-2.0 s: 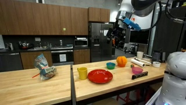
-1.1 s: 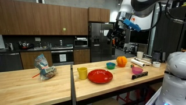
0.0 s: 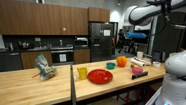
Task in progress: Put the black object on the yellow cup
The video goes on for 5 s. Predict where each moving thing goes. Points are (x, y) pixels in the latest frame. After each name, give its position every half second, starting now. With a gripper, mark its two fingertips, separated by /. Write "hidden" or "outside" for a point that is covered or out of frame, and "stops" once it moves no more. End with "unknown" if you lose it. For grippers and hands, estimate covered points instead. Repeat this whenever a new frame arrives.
gripper: (128, 53)/(119, 54) (130, 54)/(121, 54) (130, 54)/(121, 55) (131, 55)/(121, 55) (133, 58)/(122, 57) (134, 62)/(125, 60) (134, 62)/(125, 60) (137, 64)/(128, 62) (137, 67)/(128, 66) (138, 70)/(129, 69) (136, 72)/(128, 71)

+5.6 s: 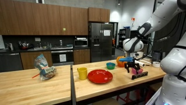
black spirit level: (140, 76) (140, 76) (140, 76) (140, 76) (140, 76) (140, 76) (140, 76) (140, 75) (139, 75) (137, 74) (135, 73)
pink bowl: (137, 71) (137, 71) (137, 71) (137, 71) (137, 71) (137, 71) (137, 71) (137, 71) (137, 71) (134, 69) (132, 68)
gripper: (137, 74)/(129, 73) (136, 76)/(128, 75) (136, 76)/(128, 75) (136, 76)/(128, 75) (136, 76)/(128, 75) (135, 76)/(128, 75) (136, 76)/(128, 75) (136, 77)/(129, 75) (135, 78)/(130, 76) (133, 77)/(131, 77) (131, 77)/(129, 76)

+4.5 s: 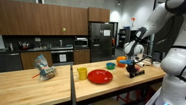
black spirit level: (137, 74) (135, 73) (135, 71) (135, 68) (134, 65) (132, 63) (127, 62) (122, 60) (118, 58) (115, 57) (112, 56)
pink bowl: (135, 69) (132, 68) stops
gripper: (133, 77)/(131, 77) (131, 77)/(129, 76) (132, 76)/(130, 75) (132, 72)/(130, 72) (130, 67)/(129, 67) (128, 63)/(127, 63) (123, 60)/(121, 59) (118, 57)/(117, 57) (115, 51)/(114, 51) (112, 49)/(111, 49) (110, 49)/(109, 48)

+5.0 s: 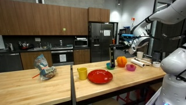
black spirit level: (112, 56) (112, 56) (112, 56) (112, 56) (112, 56) (112, 57) (112, 58) (111, 59) (113, 60) (117, 60) (114, 62)
gripper: (110, 49)/(109, 48) (110, 48)/(109, 48) (110, 47)/(109, 47) (111, 47)/(110, 47) (112, 46)/(111, 46) (111, 47)/(110, 47) (109, 49)/(108, 49) (109, 51)/(108, 51) (109, 56)/(108, 55) (114, 60)/(112, 59) (113, 63)/(111, 62)

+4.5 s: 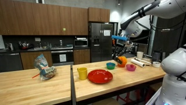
black spirit level: (117, 60) (114, 62) (110, 64) (106, 66) (99, 68) (91, 68) (85, 67) (84, 68) (83, 68) (82, 68) (80, 67)
gripper: (114, 60)/(112, 59) (113, 63)/(111, 62) (110, 66)/(108, 66) (106, 67)/(104, 67) (99, 70)/(97, 70) (91, 70)/(89, 70) (85, 69)/(83, 69) (85, 69)/(83, 69) (85, 70)/(83, 70) (84, 71)/(82, 71) (79, 71)/(77, 71)

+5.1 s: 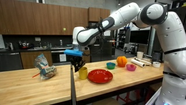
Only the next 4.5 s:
gripper: (78, 71)/(76, 70) (76, 72)/(75, 71) (76, 71)/(75, 70) (76, 71)/(75, 71) (76, 72)/(75, 71) (77, 71)/(75, 70) (78, 71)/(74, 67) (80, 68)/(75, 65) (89, 64)/(81, 62) (101, 61)/(92, 61)

